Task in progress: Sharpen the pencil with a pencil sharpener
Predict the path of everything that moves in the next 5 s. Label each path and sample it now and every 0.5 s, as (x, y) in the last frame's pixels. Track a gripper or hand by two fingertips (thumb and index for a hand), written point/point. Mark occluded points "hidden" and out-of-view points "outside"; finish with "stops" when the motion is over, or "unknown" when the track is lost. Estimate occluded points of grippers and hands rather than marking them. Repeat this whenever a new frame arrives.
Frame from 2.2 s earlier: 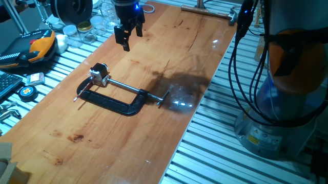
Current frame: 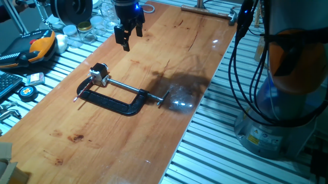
gripper: (127, 50)/(139, 37) (127, 50)/(139, 37) (128, 50)/(139, 38) (131, 49)/(136, 42) (133, 47)/(134, 45) (133, 48)/(133, 48) (133, 50)/(133, 50) (132, 52)/(132, 52) (132, 54)/(132, 54) (130, 54)/(130, 54) (127, 53)/(127, 53)

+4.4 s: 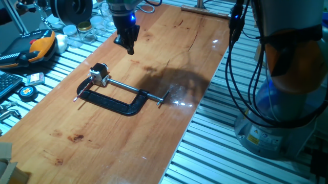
human hand: (28, 9)/(27, 5) (27, 9)/(26, 5) (27, 9)/(26, 5) (27, 9)/(26, 5) (26, 8)/(25, 4) (25, 5)/(24, 1) (24, 3)/(24, 1) (24, 3)/(24, 1) (24, 3)/(24, 1) stops
gripper: (131, 54)/(131, 54) (127, 53)/(127, 53) (126, 52)/(126, 52) (125, 53)/(125, 53) (124, 53)/(124, 53) (124, 54)/(124, 54) (124, 54)/(124, 54) (122, 55)/(122, 55) (120, 58)/(120, 58) (119, 62)/(119, 62) (119, 62)/(119, 62)

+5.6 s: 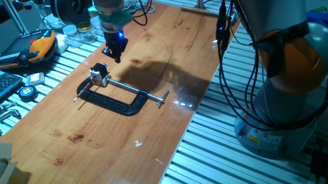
human hand: (26, 7)/(26, 3) (26, 7)/(26, 3) (26, 7)/(26, 3) (26, 7)/(25, 3) (26, 7)/(25, 3) (27, 8)/(26, 3) (28, 8)/(27, 3) (30, 9)/(28, 4) (30, 9)/(29, 4) (30, 9)/(32, 4) (30, 9)/(33, 5)

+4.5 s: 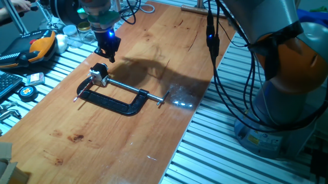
gripper: (112, 61)/(112, 61) (112, 62)/(112, 62) (111, 60)/(111, 60) (111, 61)/(111, 61) (109, 61)/(111, 60) (108, 60)/(110, 60) (107, 61)/(109, 61) (107, 61)/(109, 61) (107, 61)/(109, 61) (107, 61)/(109, 61) (104, 61)/(111, 62)

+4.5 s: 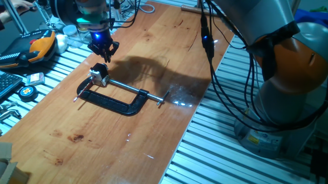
gripper: (107, 61)/(109, 61) (104, 61)/(111, 62) (102, 59)/(112, 63) (102, 60)/(112, 63) (102, 61)/(112, 65) (102, 62)/(111, 65) (102, 62)/(112, 66) (102, 63)/(112, 66) (103, 65)/(112, 68) (105, 67)/(110, 69) (105, 68)/(110, 70)

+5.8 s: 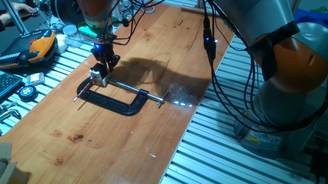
gripper: (105, 68)/(111, 71) (106, 69)/(111, 71) (107, 70)/(112, 72) (108, 70)/(113, 72) (110, 70)/(114, 72) stops

